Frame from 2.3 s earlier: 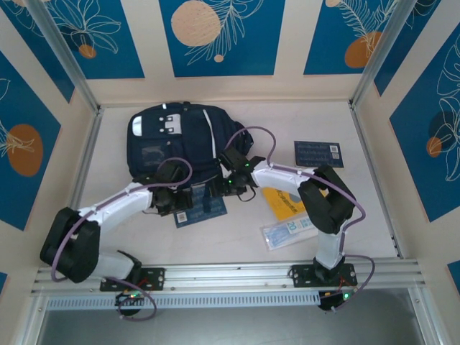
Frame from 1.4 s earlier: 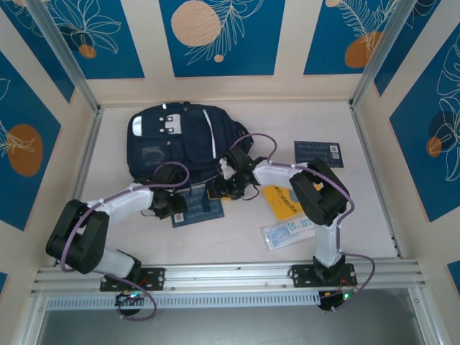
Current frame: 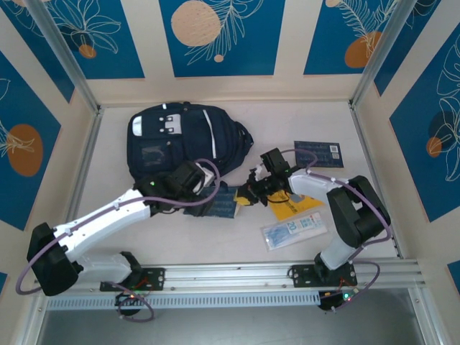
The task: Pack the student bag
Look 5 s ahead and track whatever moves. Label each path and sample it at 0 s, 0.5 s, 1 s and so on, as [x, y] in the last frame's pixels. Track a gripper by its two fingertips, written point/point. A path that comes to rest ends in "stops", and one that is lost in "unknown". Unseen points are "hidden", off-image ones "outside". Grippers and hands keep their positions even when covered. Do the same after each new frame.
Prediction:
dark blue book: [212, 202] [215, 198] [217, 196] [219, 189] [219, 172] [219, 155] [221, 149] [223, 149] stops
robot's left gripper: [193, 194]/[207, 204] [214, 202]/[218, 223] [224, 204]/[225, 215] [222, 201]/[222, 203] [211, 177]/[212, 178] [208, 152]/[209, 151] [205, 147]/[206, 146] [205, 150]/[205, 150] [208, 155]/[210, 149] [217, 151]/[217, 149] [218, 151]/[218, 149]
robot's right gripper: [235, 199]/[236, 200] [237, 196]/[238, 198] [239, 194]/[240, 195] [240, 191]/[243, 198] [263, 175]/[270, 181] [255, 172]/[262, 178] [234, 164]/[235, 178] [244, 149]/[243, 155] [246, 150]/[246, 151] [248, 148]/[248, 155] [247, 147]/[245, 152]

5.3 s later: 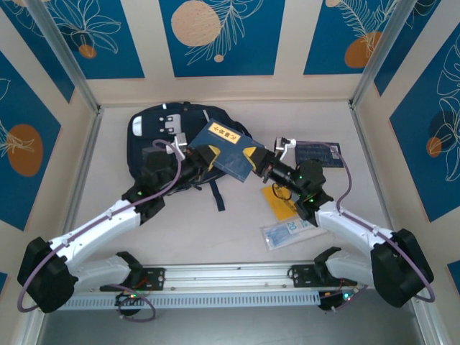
navy backpack: [188, 147] [188, 147] [188, 147] [189, 147] [191, 158] [193, 172] [193, 172] [193, 172] [193, 172] [191, 174] [190, 176]
dark blue book: [226, 150] [252, 165] [275, 178] [276, 181] [273, 180] [262, 171] [249, 175] [249, 175] [249, 175] [244, 185] [232, 182]
robot's left gripper: [217, 152]/[218, 150] [204, 148]/[218, 141] [205, 136]/[214, 133] [220, 134]/[220, 134] [211, 145]/[211, 145] [206, 157]/[206, 157] [206, 161]/[220, 168] [222, 170]/[236, 179] [235, 177]/[235, 177] [214, 155]/[214, 155] [194, 143]/[194, 143]
robot's right gripper: [245, 150]/[245, 151] [279, 164]/[280, 165] [287, 176]/[288, 177] [287, 180]/[289, 181] [286, 178]/[287, 179] [274, 169]/[275, 170] [260, 169]/[261, 170] [259, 167]/[259, 168] [259, 168]/[259, 170] [259, 175]/[259, 176] [250, 185]/[251, 186]

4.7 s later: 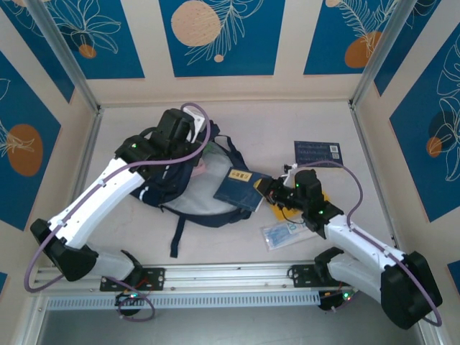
navy backpack: [190, 175] [190, 176] [190, 175] [191, 173] [193, 171] [192, 169] [188, 165] [177, 160] stops
dark blue book: [242, 189] [225, 177] [202, 155] hidden hidden hidden hidden hidden hidden hidden hidden
clear packet of face masks: [294, 231] [294, 231] [294, 231] [294, 231] [294, 231] [294, 231] [294, 231] [293, 231] [288, 230] [275, 228] [275, 228]
robot's left gripper: [196, 143]/[196, 143] [194, 143]/[194, 143] [194, 136]/[194, 136] [196, 132]/[196, 132] [200, 130]/[200, 130] [213, 137]/[213, 137] [221, 165]/[221, 165] [203, 159]/[215, 161] [231, 172]/[244, 177] [236, 202]/[247, 206] [235, 214]/[246, 217]
robot's right gripper: [255, 184]/[256, 186] [239, 172]/[240, 173] [217, 151]/[217, 152] [194, 143]/[195, 145] [191, 146]/[202, 158] [222, 166]/[237, 173] [264, 177]/[280, 181] [286, 209]/[302, 218] [266, 219]/[280, 226] [255, 213]/[267, 220] [293, 223]/[296, 224]

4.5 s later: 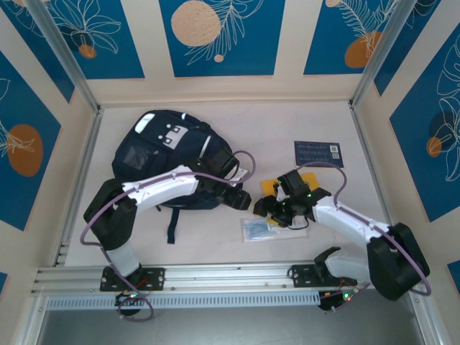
clear packet of face masks: [275, 228] [275, 228] [276, 228] [276, 228] [277, 228] [278, 227] [270, 219] [254, 206] [247, 203] [252, 201] [254, 197]
robot's left gripper: [236, 202]/[247, 207] [235, 214]/[246, 217] [235, 220]/[246, 222] [240, 222]/[249, 223] [248, 222]/[253, 221] [253, 222]/[256, 221] [251, 217]/[251, 217] [226, 195]/[226, 195] [223, 199]/[223, 199] [224, 197]/[224, 197] [224, 193]/[229, 191]
robot's right gripper: [255, 213]/[268, 219] [293, 223]/[296, 225] [299, 226]/[300, 226] [299, 226]/[299, 226] [298, 226]/[299, 226] [298, 225]/[298, 226] [289, 213]/[299, 220] [280, 193]/[297, 202] [262, 178]/[277, 185] [263, 181]/[266, 185] [271, 180]/[271, 181]

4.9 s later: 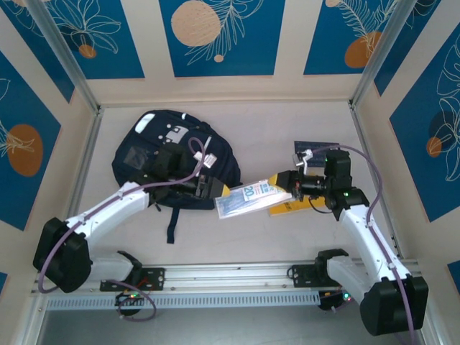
clear packet of face masks: [254, 198] [254, 193] [254, 188] [258, 185] [267, 186] [276, 186] [279, 186] [279, 187] [278, 188] [278, 188] [268, 186]
robot's left gripper: [224, 193]/[228, 192] [230, 185]/[233, 182] [233, 177]/[233, 177] [232, 178]/[232, 177] [218, 176]/[227, 172] [193, 162]/[209, 162] [200, 159]/[215, 164] [201, 161]/[216, 166] [207, 168]/[218, 172] [210, 171]/[210, 171] [199, 153]/[199, 153]
robot's right gripper: [269, 181]/[269, 181] [274, 178]/[274, 178] [275, 175]/[276, 183] [275, 184]/[275, 186] [277, 184]/[277, 184] [287, 185]/[287, 185] [287, 185]/[288, 185] [287, 186]/[287, 186] [286, 187]/[287, 187] [286, 187]/[286, 188] [282, 181]/[283, 182]

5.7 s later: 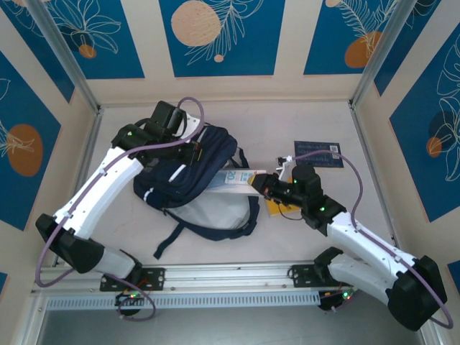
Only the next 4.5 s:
navy backpack: [196, 181] [199, 176] [201, 171] [195, 169] [188, 167] [183, 165] stops
robot's left gripper: [197, 152]/[197, 152] [204, 148]/[204, 148] [201, 135]/[201, 135] [197, 135]/[197, 135] [190, 141]/[190, 141] [200, 157]/[210, 157] [200, 155]/[212, 158] [215, 161]/[226, 164] [268, 170]/[278, 174] [270, 179]/[279, 183]
robot's right gripper: [249, 180]/[250, 180] [226, 165]/[226, 166] [187, 164]/[197, 173] [207, 168]/[222, 177] [244, 167]/[258, 174] [275, 175]/[290, 184] [261, 179]/[274, 186] [278, 201]/[293, 209] [302, 202]/[310, 216] [304, 200]/[311, 214]

